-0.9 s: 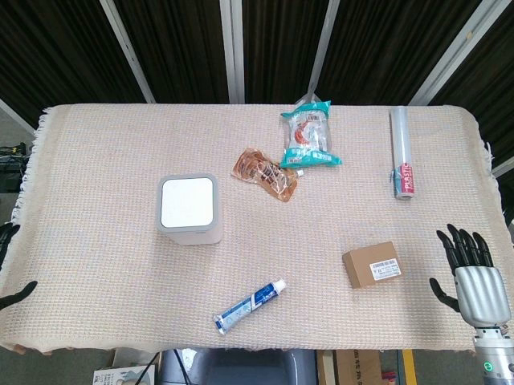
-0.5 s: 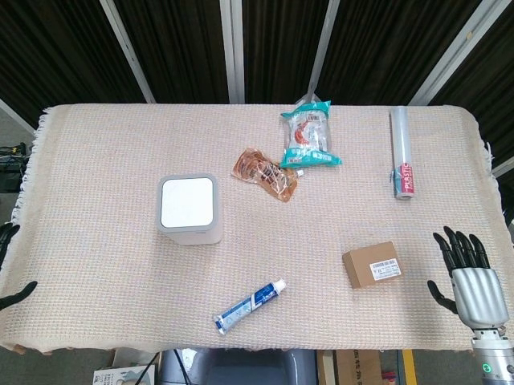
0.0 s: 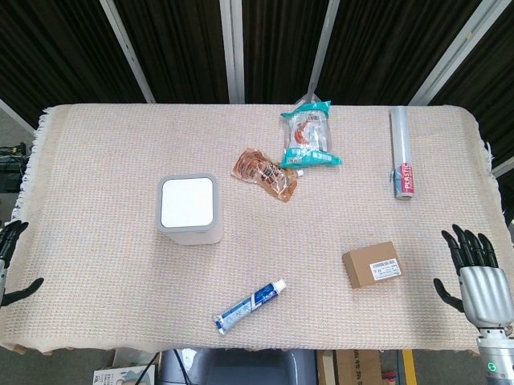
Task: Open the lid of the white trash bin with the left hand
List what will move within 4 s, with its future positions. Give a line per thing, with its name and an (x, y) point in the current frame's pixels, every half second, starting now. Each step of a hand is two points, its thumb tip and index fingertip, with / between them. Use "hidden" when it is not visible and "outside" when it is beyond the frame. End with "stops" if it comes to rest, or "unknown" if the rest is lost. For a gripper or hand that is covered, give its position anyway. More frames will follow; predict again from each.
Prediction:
white trash bin lid: (187, 202) (187, 202) (187, 202) (187, 202) (187, 202) (187, 202) (187, 202) (184, 174) (184, 174)
left robot hand: (42, 280)/(27, 224) (73, 261)/(68, 207) (110, 227)/(123, 196) (150, 222)/(168, 202) (173, 230)/(191, 213) (180, 232)/(197, 216) (179, 230)/(194, 215) (165, 233)/(179, 194) (88, 281)/(92, 232)
right robot hand: (436, 280)/(443, 232) (433, 281)/(439, 234) (427, 285)/(430, 238) (426, 285)/(427, 238) (427, 283)/(430, 237) (429, 282)/(433, 235) (430, 281)/(434, 233) (428, 281)/(434, 234) (423, 284)/(426, 237)

